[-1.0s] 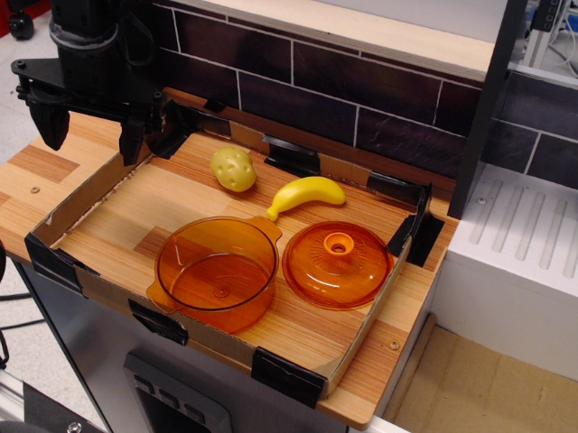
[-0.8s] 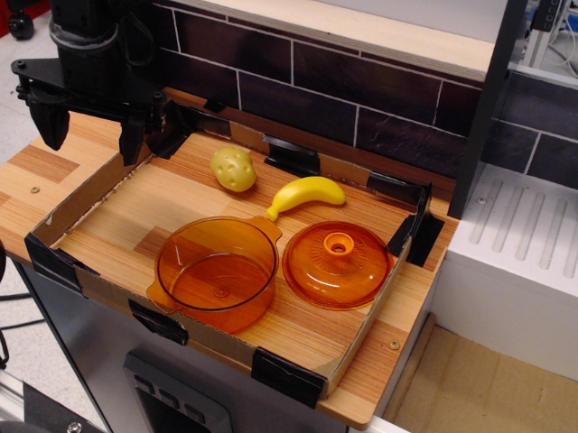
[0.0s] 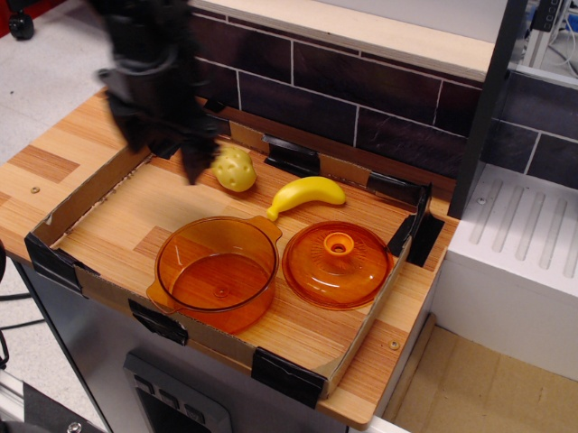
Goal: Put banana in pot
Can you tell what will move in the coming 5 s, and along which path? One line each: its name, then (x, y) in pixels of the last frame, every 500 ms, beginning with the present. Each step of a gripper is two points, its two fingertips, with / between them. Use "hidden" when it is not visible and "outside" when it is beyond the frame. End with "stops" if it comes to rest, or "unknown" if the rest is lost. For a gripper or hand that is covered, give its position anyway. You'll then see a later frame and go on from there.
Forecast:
yellow toy banana: (306, 193) (306, 193) (306, 193) (306, 193) (306, 193) (306, 192) (304, 189) (303, 176) (322, 134) (282, 123) (232, 194)
black robot gripper: (135, 152)/(192, 183) (208, 139)/(259, 173) (247, 115)/(299, 146) (249, 134)/(298, 164) (251, 152)/(297, 181) (258, 168)/(303, 196) (269, 189)/(312, 217) (277, 184)/(303, 201) (294, 143)/(319, 157) (256, 136)/(280, 152) (207, 206)/(226, 225)

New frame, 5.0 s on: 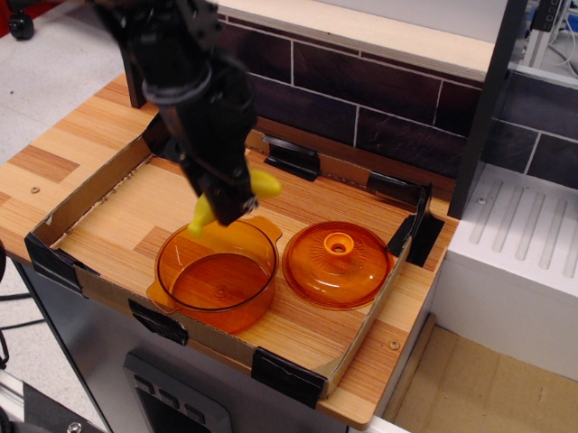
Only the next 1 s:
yellow toy banana: (232, 194) (220, 238) (220, 267)
black robot gripper: (207, 206)/(226, 225) (199, 235)/(218, 259) (205, 195)/(244, 241)

